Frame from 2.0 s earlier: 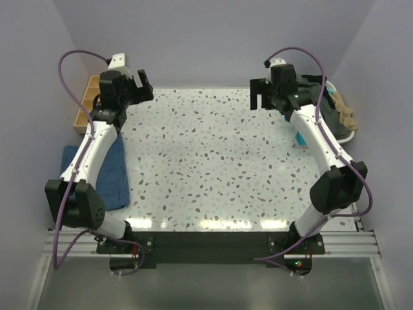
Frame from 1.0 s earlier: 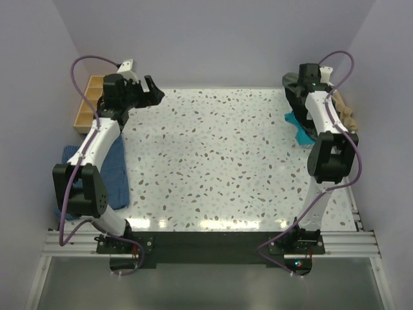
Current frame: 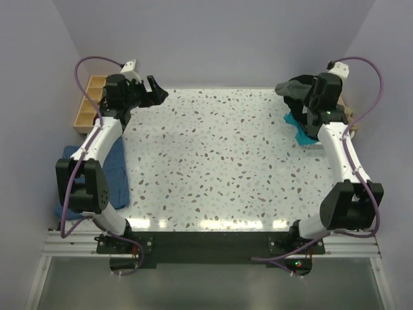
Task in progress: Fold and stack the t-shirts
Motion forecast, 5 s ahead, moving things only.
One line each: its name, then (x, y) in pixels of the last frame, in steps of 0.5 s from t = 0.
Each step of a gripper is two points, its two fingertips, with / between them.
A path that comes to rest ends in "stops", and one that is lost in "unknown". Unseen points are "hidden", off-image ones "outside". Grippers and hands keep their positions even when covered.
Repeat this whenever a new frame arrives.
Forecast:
dark grey t-shirt: (312, 102) (291, 105) (289, 88) (238, 90) (197, 138) (202, 140) (208, 142) (208, 142) (208, 142) (208, 141) (207, 132)
robot's left gripper: (150, 95)/(167, 94) (151, 95)/(166, 93) (151, 95)/(166, 92) (148, 97)/(163, 93) (130, 95)/(148, 89) (149, 106)/(165, 102) (182, 116)/(196, 114) (200, 119)/(200, 119) (194, 121)/(205, 121) (200, 130)/(204, 131) (206, 81)/(206, 81)
robot's right gripper: (313, 96)/(313, 96) (287, 74)/(287, 74) (311, 26)/(311, 26) (258, 20)/(258, 20) (178, 97)/(178, 97) (221, 97)/(224, 97) (240, 120)/(257, 119) (235, 134)/(251, 133) (233, 138)/(248, 137) (232, 138)/(248, 137) (233, 153)/(248, 151)

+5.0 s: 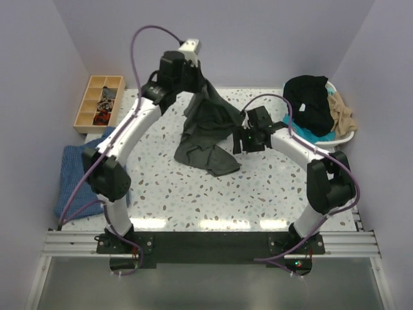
dark grey t-shirt: (208, 132) (196, 129) (210, 148) (224, 169) (224, 169) (224, 169) (224, 169) (225, 167) (230, 163) (237, 163) (238, 160)
robot's left gripper: (205, 81)/(205, 81) (192, 58)/(192, 58) (229, 94)/(229, 94) (228, 131)/(245, 141) (174, 130)/(195, 131) (159, 140)/(180, 137) (161, 141)/(181, 137) (165, 144)/(185, 140) (173, 135)/(192, 132) (188, 135)/(206, 133) (202, 128)/(202, 128)
robot's right gripper: (233, 153)/(248, 151) (225, 154)/(240, 150) (251, 135)/(272, 134) (273, 125)/(297, 127) (228, 146)/(244, 141) (203, 154)/(216, 149) (199, 160)/(210, 157) (213, 144)/(213, 144) (262, 113)/(262, 113) (280, 120)/(280, 120) (279, 121)/(279, 121)

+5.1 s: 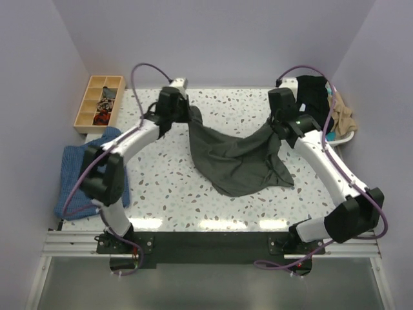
dark grey t-shirt: (238, 158) (216, 112) (209, 176) (209, 197) (209, 192) (209, 194) (209, 194) (209, 194) (213, 188) (218, 181) (216, 182)
robot's left gripper: (192, 113)/(192, 113) (110, 96)/(110, 96) (122, 134)/(122, 134) (150, 155)/(150, 155) (152, 153)/(152, 153) (140, 150)/(162, 143) (155, 151)/(175, 147) (156, 157)/(175, 153) (168, 155)/(168, 155) (160, 119)/(160, 119) (161, 142)/(170, 141)
robot's right gripper: (282, 117)/(282, 117) (326, 107)/(326, 107) (295, 125)/(295, 125) (268, 143)/(268, 143) (262, 148)/(263, 148) (264, 144)/(280, 145) (242, 148)/(254, 148) (238, 151)/(251, 150) (243, 146)/(243, 146) (256, 104)/(256, 104) (256, 125)/(256, 125)

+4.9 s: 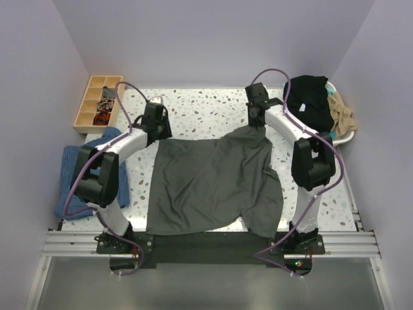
dark grey t-shirt: (217, 183) (216, 180) (212, 173) (210, 172) (210, 172) (210, 172) (210, 172) (210, 172) (210, 170) (209, 166) (210, 170)
robot's left gripper: (162, 134)/(169, 133) (165, 138)/(174, 136) (151, 131)/(156, 129) (142, 136)/(150, 133) (142, 133)/(154, 128) (140, 132)/(153, 128) (143, 127)/(149, 125) (142, 130)/(150, 128) (151, 120)/(151, 120) (145, 118)/(145, 118) (144, 137)/(145, 137)
robot's right gripper: (257, 124)/(257, 124) (257, 124)/(257, 124) (257, 114)/(257, 114) (254, 116)/(254, 116) (251, 110)/(251, 110) (250, 112)/(250, 112) (250, 112)/(250, 112) (250, 113)/(250, 113) (252, 106)/(252, 106) (256, 119)/(256, 119) (253, 132)/(253, 132)

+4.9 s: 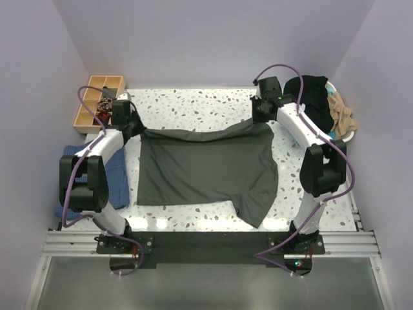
robot's left gripper: (144, 128)/(144, 128) (137, 147)/(147, 143) (146, 137)/(156, 133) (158, 144)/(168, 141) (159, 147)/(169, 144) stops
robot's right gripper: (254, 121)/(254, 121) (255, 151)/(263, 150) (247, 138)/(255, 137) (244, 148)/(252, 148) (249, 155)/(249, 155) (250, 161)/(258, 160) (254, 154)/(258, 154) (256, 149)/(257, 149) (251, 161)/(251, 161) (245, 179)/(255, 178) (237, 161)/(245, 160)

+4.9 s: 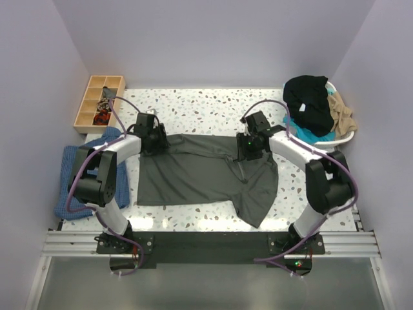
robot's left gripper: (160, 148)/(169, 145) (160, 148)/(169, 145) (160, 149)/(169, 146) (160, 149)/(169, 146) (160, 149)/(169, 147) (160, 149)/(169, 147) (160, 149)/(169, 147) (160, 149)/(169, 147) (160, 149)/(169, 147) (146, 142)/(157, 139) (150, 147)/(160, 144)
robot's right gripper: (238, 160)/(247, 159) (237, 155)/(243, 155) (235, 157)/(242, 156) (238, 158)/(239, 158) (236, 160)/(236, 160) (230, 171)/(232, 170) (237, 156)/(242, 155) (233, 159)/(238, 159) (223, 172)/(228, 171) (227, 156)/(234, 153) (240, 150)/(247, 149)

